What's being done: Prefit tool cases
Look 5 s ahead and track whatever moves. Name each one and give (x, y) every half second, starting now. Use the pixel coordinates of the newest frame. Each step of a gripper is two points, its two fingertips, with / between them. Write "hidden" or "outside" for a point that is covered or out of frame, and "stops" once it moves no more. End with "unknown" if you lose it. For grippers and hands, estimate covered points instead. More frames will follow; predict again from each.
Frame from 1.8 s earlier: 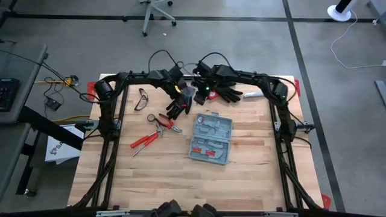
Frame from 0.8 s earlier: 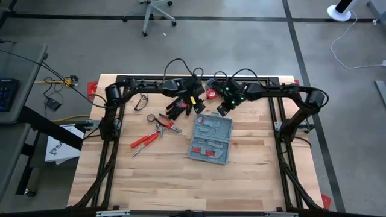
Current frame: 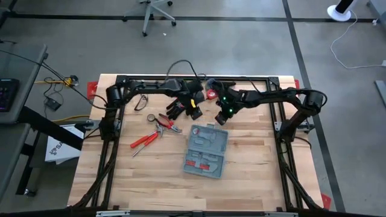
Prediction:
hex key set in red holder: (182, 105) (182, 105) (182, 105) (183, 107) (186, 110) (189, 112) stops
black and grey work glove: (182, 102) (182, 102) (182, 102) (183, 103) (186, 106) stops
robot's left gripper: (198, 115)/(199, 116) (185, 104)/(186, 105) (178, 100)/(178, 101) (178, 105)/(179, 105) (186, 115)/(187, 115) (187, 112)/(188, 112) (189, 106)/(190, 106) (190, 109)/(191, 109) stops
robot's right gripper: (217, 120)/(217, 120) (204, 108)/(204, 108) (192, 106)/(192, 106) (192, 108)/(192, 108) (197, 106)/(197, 106) (193, 104)/(193, 104) (193, 112)/(193, 112) stops

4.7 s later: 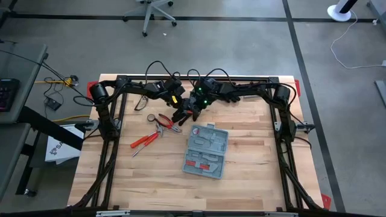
hex key set in red holder: (189, 112) (189, 112) (189, 112) (189, 112) (189, 112) (190, 113) (192, 122) (195, 128) (200, 127) (195, 124) (189, 127)
robot's left gripper: (188, 109)/(190, 110) (188, 110)/(190, 110) (191, 114)/(193, 114) (192, 113)/(193, 113) (190, 108)/(190, 108) (188, 115)/(188, 115) (186, 119)/(186, 119) (194, 134)/(194, 134) (200, 130)/(200, 130) (192, 125)/(192, 125) (188, 128)/(188, 128)
robot's right gripper: (190, 111)/(190, 111) (195, 115)/(195, 115) (195, 116)/(195, 116) (195, 116)/(195, 116) (195, 116)/(195, 116) (195, 108)/(195, 108) (197, 106)/(197, 106) (217, 128)/(217, 128) (235, 141)/(235, 141) (226, 140)/(226, 140) (210, 127)/(210, 127)

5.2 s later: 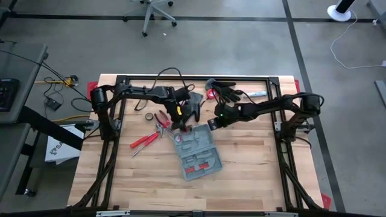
hex key set in red holder: (188, 128) (189, 135) stops
robot's left gripper: (185, 131)/(185, 131) (188, 137)/(188, 137) (188, 137)/(188, 137) (192, 133)/(192, 135) stops
robot's right gripper: (213, 125)/(213, 125) (209, 124)/(209, 124) (207, 123)/(207, 123) (207, 123)/(207, 123) (207, 123)/(207, 123) (207, 122)/(207, 122) (206, 122)/(206, 122) (206, 122)/(206, 122) (206, 122)/(206, 122) (206, 124)/(206, 124) (203, 126)/(203, 126)

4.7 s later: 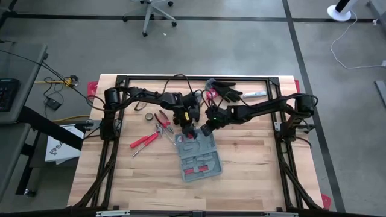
robot's left gripper: (194, 133)/(194, 135) (193, 131)/(194, 133) (187, 129)/(188, 131) (190, 133)/(190, 133) (192, 137)/(192, 137) (194, 142)/(194, 142) (196, 136)/(196, 136) (191, 128)/(191, 128) (181, 135)/(181, 135) (184, 134)/(184, 134) (184, 131)/(184, 131)
robot's right gripper: (204, 126)/(204, 126) (203, 126)/(203, 126) (203, 128)/(203, 128) (202, 128)/(202, 128) (201, 129)/(201, 129) (201, 129)/(201, 129) (201, 129)/(201, 129) (202, 127)/(202, 127) (195, 126)/(195, 126) (189, 122)/(189, 122) (180, 126)/(180, 126)

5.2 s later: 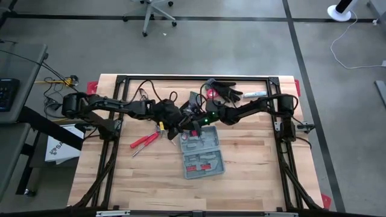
blue-grey tool case: (203, 152) (203, 152) (203, 152) (200, 150) (200, 149) (200, 149) (200, 149) (200, 147) (200, 144) (202, 139) (204, 137)
hex key set in red holder: (195, 133) hidden hidden hidden hidden (191, 130) (191, 130) (194, 129) (200, 126) (202, 121) (202, 118)
robot's left gripper: (183, 131)/(183, 131) (178, 133)/(178, 133) (177, 124)/(177, 124) (176, 124)/(176, 124) (174, 125)/(174, 125) (174, 124)/(174, 124) (177, 130)/(177, 130) (178, 138)/(178, 138) (183, 127)/(183, 127) (182, 135)/(182, 135) (183, 137)/(183, 137)
robot's right gripper: (179, 129)/(179, 129) (180, 137)/(180, 137) (178, 138)/(178, 138) (179, 139)/(179, 139) (176, 142)/(176, 142) (180, 129)/(180, 129) (206, 132)/(206, 132) (211, 138)/(211, 138) (209, 137)/(209, 137) (214, 127)/(214, 127) (211, 123)/(211, 123)

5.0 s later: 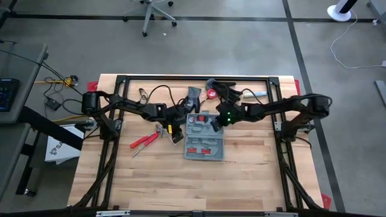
robot's left gripper: (183, 137)/(183, 137) (183, 137)/(183, 137) (192, 125)/(192, 125) (197, 98)/(197, 98) (203, 91)/(203, 92) (203, 93)/(205, 97) (204, 93)/(207, 98) (200, 93)/(203, 98) (191, 89)/(193, 92) (179, 92)/(181, 95) (174, 101)/(176, 104)
robot's right gripper: (211, 123)/(211, 123) (223, 106)/(223, 106) (245, 107)/(245, 107) (237, 108)/(237, 108) (228, 102)/(228, 102) (229, 99)/(229, 99) (227, 103)/(227, 103) (228, 103)/(228, 103) (210, 97)/(210, 97) (206, 99)/(206, 99) (202, 103)/(202, 103)

